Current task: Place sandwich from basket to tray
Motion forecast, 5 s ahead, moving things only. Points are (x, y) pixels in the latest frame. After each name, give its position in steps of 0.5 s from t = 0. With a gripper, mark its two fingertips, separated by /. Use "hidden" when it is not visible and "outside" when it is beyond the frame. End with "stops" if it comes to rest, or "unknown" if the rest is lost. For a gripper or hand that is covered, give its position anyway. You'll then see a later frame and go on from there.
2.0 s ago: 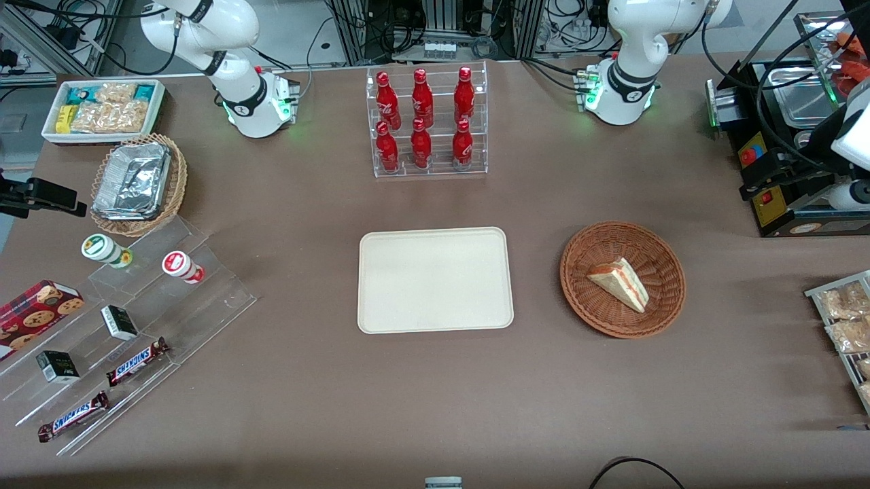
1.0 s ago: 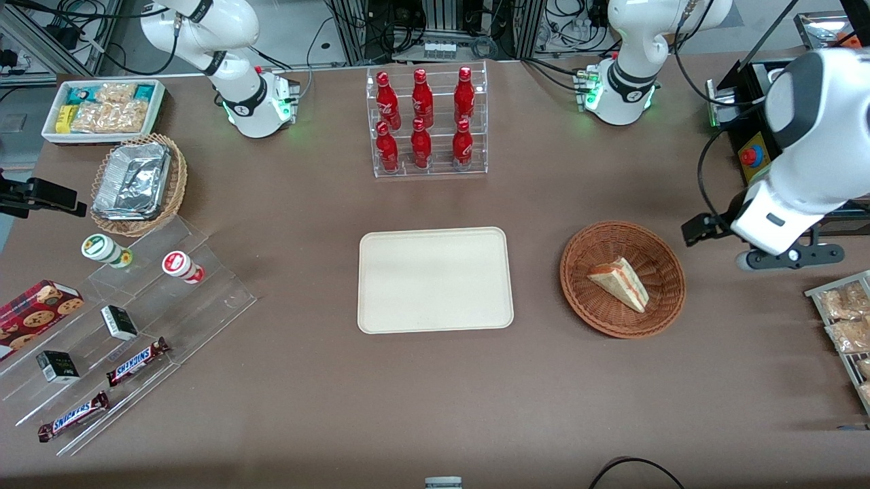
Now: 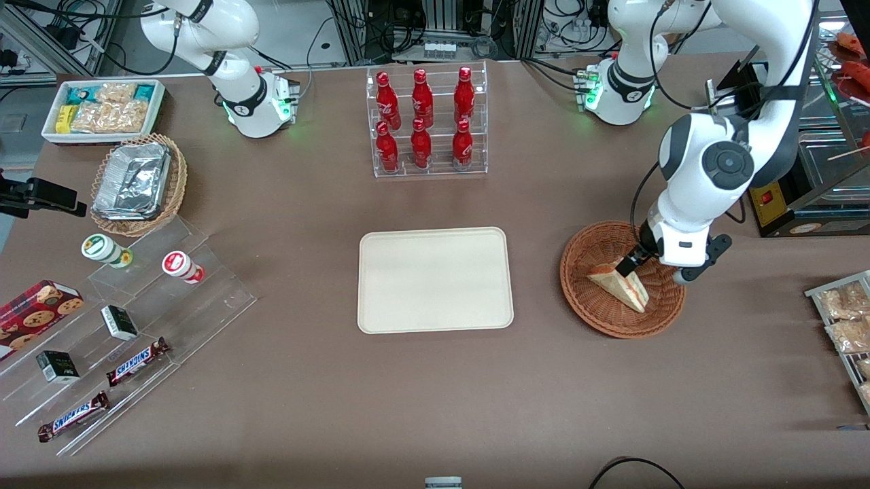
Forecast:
triangular sandwich: (620, 284) (620, 284) (620, 284) (610, 280) (594, 273) (579, 267) (535, 269) (476, 275) (448, 280) (442, 285) (438, 288)
gripper: (622, 273)/(649, 249) (608, 279)/(634, 256) (603, 280)/(628, 258) (612, 276)/(619, 268) (623, 275)/(629, 270) (595, 251)/(601, 247) (508, 241)/(515, 239) (459, 247)/(465, 247) (438, 251)/(444, 250) (438, 259)/(444, 259) (434, 260)/(439, 260)

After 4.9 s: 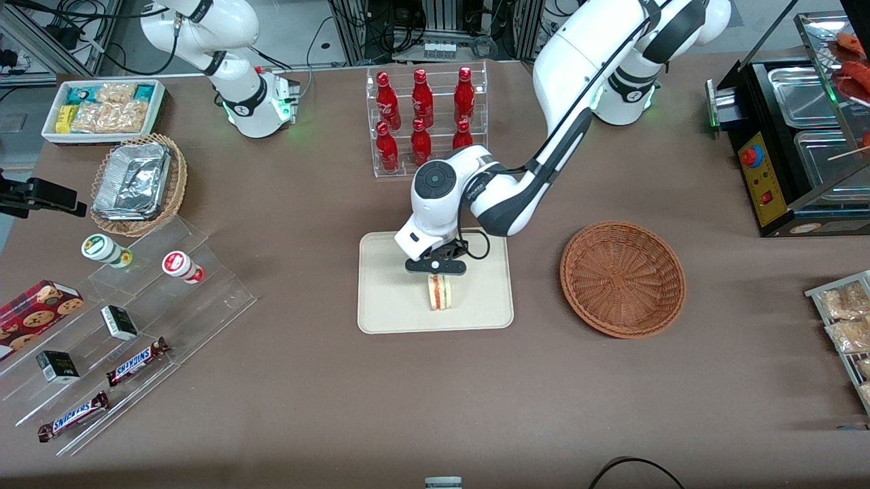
gripper: (437, 260)/(442, 261) (431, 260)/(437, 260) (418, 260)/(446, 262) (417, 269)/(458, 268) (510, 278)/(556, 265) (606, 275)/(654, 257) (644, 234)/(698, 223) (698, 202)/(756, 197) (748, 189)/(808, 186) (763, 189)/(824, 186) (765, 188)/(826, 185)

